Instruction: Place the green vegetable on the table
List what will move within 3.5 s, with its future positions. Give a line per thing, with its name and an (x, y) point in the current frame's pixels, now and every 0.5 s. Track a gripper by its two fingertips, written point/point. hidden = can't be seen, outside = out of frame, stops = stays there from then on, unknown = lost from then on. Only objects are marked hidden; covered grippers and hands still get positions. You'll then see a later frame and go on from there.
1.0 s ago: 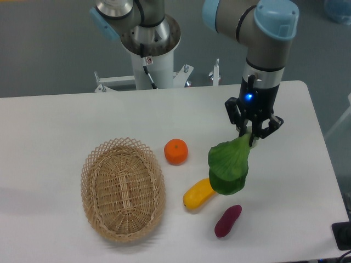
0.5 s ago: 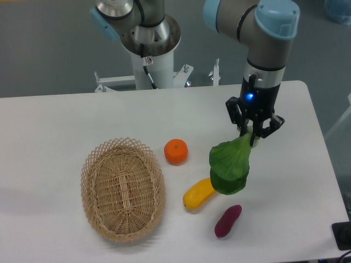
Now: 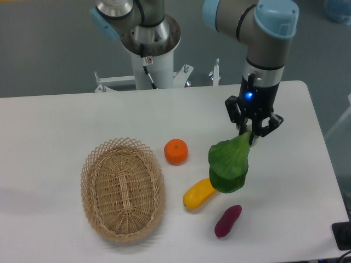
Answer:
green leafy bok choy: (230, 161) (231, 158) (240, 153) (236, 153) (231, 153) stops
gripper: (253, 142)/(242, 137) (253, 140)/(242, 135) (260, 136)/(251, 130) (259, 137)/(252, 132) (251, 137)/(245, 132) (258, 140)/(237, 124) (265, 146)/(239, 131) (296, 135)/(263, 123)

